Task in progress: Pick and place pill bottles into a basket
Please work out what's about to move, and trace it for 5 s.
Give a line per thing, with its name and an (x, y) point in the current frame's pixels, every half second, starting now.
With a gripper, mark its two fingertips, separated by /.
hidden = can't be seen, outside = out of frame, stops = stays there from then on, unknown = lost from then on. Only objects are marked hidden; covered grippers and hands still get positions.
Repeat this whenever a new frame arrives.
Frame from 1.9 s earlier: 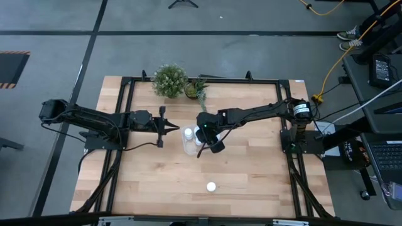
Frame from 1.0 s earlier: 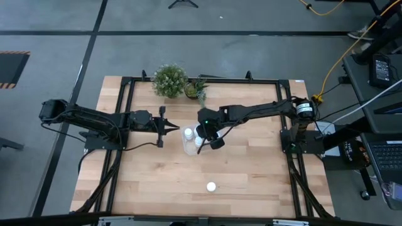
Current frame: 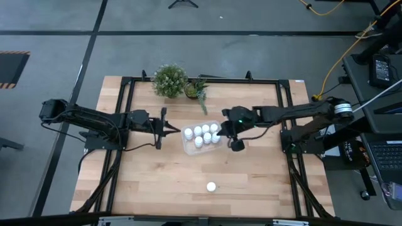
robot's left gripper: (181, 130)/(181, 130) (179, 141)/(179, 141) (176, 151)/(176, 151) (174, 154)/(174, 155) stops
robot's right gripper: (217, 136)/(217, 135) (224, 149)/(224, 149) (229, 164)/(229, 164) (233, 174)/(233, 174) (227, 178)/(227, 178) (225, 185)/(225, 185) (225, 188)/(225, 188) (226, 181)/(226, 181) (225, 186)/(224, 178) (219, 191)/(217, 180) (216, 194)/(213, 182)

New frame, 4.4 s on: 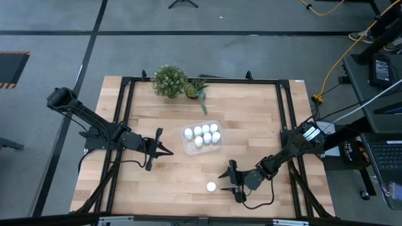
white pill bottle: (211, 187) (211, 187) (211, 187) (211, 187) (211, 187) (211, 188) (210, 185) (210, 179) (212, 166) (214, 153) (215, 145)
robot's left gripper: (174, 154)/(173, 154) (173, 154)/(173, 154) (173, 154)/(173, 155) (173, 154)/(173, 155) (173, 154)/(173, 155) (173, 154)/(173, 155) (173, 154)/(173, 155) (175, 149)/(174, 154) (176, 145)/(174, 156) (178, 139)/(178, 150) (198, 135)/(198, 146)
robot's right gripper: (221, 189)/(219, 178) (216, 194)/(214, 183) (213, 193)/(211, 182) (211, 195)/(209, 183) (211, 195)/(208, 184) (210, 194)/(208, 186) (209, 194)/(208, 187) (210, 185)/(208, 178) (208, 175)/(206, 168) (212, 161)/(210, 154) (213, 148)/(211, 141)

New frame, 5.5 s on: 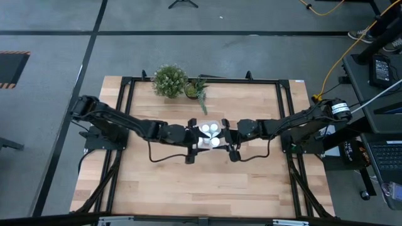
white pill bottle: (215, 143) (215, 142) (214, 143) (209, 144) (209, 144) (209, 144) (209, 144) (205, 144) (201, 143) (197, 140) (194, 139)
robot's left gripper: (209, 137)/(209, 148) (211, 138)/(211, 148) (211, 137)/(211, 148) (210, 138)/(210, 149) (211, 138)/(210, 149) (211, 140)/(210, 151) (211, 142)/(210, 149) (209, 142)/(209, 149) (203, 139)/(202, 146) (198, 135)/(198, 142) (194, 133)/(195, 140)
robot's right gripper: (213, 148)/(211, 141) (212, 148)/(210, 141) (211, 149)/(209, 142) (206, 150)/(205, 143) (206, 150)/(204, 143) (206, 150)/(204, 143) (206, 150)/(204, 143) (206, 150)/(204, 143) (209, 150)/(206, 140) (219, 139)/(219, 138) (227, 142)/(227, 142)

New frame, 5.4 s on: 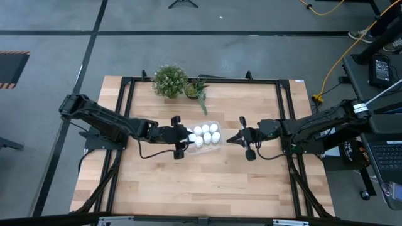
robot's left gripper: (193, 134)/(194, 141) (191, 136)/(192, 142) (192, 138)/(193, 144) (192, 138)/(193, 144) (192, 138)/(193, 144) (192, 138)/(193, 144) (192, 136)/(193, 145) (197, 136)/(197, 145) (184, 134)/(185, 136) (182, 134)/(182, 134) (170, 126)/(170, 126)
robot's right gripper: (227, 142)/(227, 142) (227, 142)/(227, 142) (227, 142)/(227, 141) (227, 142)/(227, 141) (227, 142)/(226, 141) (227, 142)/(226, 141) (227, 142)/(226, 141) (227, 142)/(226, 141) (231, 140)/(231, 140) (239, 136)/(239, 135) (242, 135)/(242, 134)

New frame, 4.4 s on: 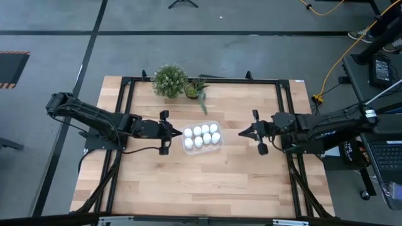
robot's left gripper: (182, 133)/(182, 134) (173, 129)/(173, 129) (162, 122)/(162, 122) (160, 121)/(160, 121) (160, 119)/(160, 120) (160, 119)/(160, 119) (159, 115)/(159, 115) stops
robot's right gripper: (239, 135)/(238, 135) (241, 135)/(241, 135) (248, 131)/(248, 131) (254, 128)/(254, 128) (256, 129)/(256, 129) (257, 129)/(257, 129) (257, 129)/(257, 128) (257, 129)/(257, 129) (257, 129)/(257, 128) (258, 134)/(258, 133) (254, 137)/(254, 136)

